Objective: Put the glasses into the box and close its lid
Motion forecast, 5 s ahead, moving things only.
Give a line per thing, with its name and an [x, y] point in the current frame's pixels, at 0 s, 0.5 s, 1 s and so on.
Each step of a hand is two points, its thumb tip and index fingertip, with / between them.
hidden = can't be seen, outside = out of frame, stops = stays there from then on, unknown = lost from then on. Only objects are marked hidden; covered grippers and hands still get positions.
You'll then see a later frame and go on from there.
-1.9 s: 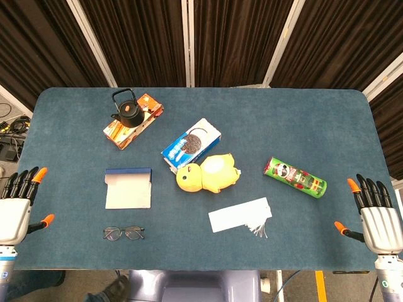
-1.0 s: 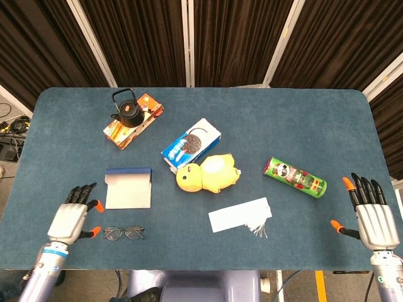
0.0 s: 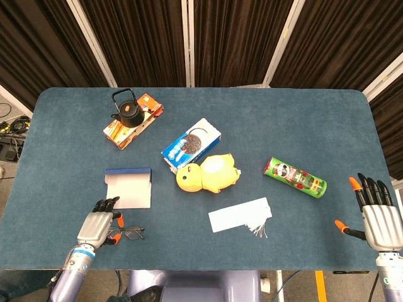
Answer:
thin-framed eyeglasses: [123, 233] [123, 233] [123, 233] [123, 226] [126, 200] [130, 186] [131, 183] [131, 183] [131, 180] [132, 176] [132, 176]
left robot hand: [120, 235]/[122, 226] [122, 233]/[123, 227] [123, 232]/[124, 228] [122, 224]/[123, 222] [124, 200]/[125, 197] [128, 186]/[128, 183] [131, 188]/[132, 162] [134, 190]/[136, 150] [136, 186]/[139, 146] [135, 179]/[136, 139] [131, 180]/[130, 139]

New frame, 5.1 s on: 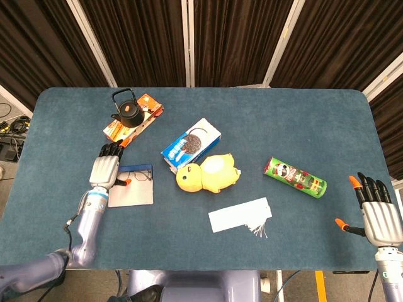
thin-framed eyeglasses: [132, 176] [132, 176] [132, 176] [132, 176] [132, 176] [132, 174] [132, 169] [133, 172] [133, 185] [127, 201] hidden
blue glasses case: [130, 186] [130, 186] [130, 186] [130, 186] [130, 186] [130, 184] [130, 176] [131, 175] [132, 188] [125, 201] [125, 200]
left robot hand: [130, 181]/[128, 139] [124, 202]/[128, 168] [128, 208]/[133, 183] [130, 208]/[135, 185] [131, 208]/[135, 186] [131, 205]/[135, 188] [128, 194]/[133, 185] [127, 189]/[131, 183] [123, 199]/[127, 197] [115, 208]/[119, 205] [123, 199]/[127, 195]

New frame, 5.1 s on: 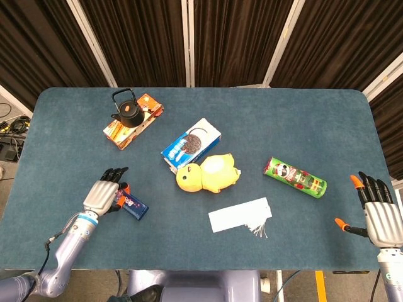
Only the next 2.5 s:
left robot hand: [124, 197]/[128, 193] [120, 199]/[127, 157] [119, 209]/[133, 173] [123, 207]/[133, 190] [122, 207]/[134, 173] [98, 195]/[100, 152]

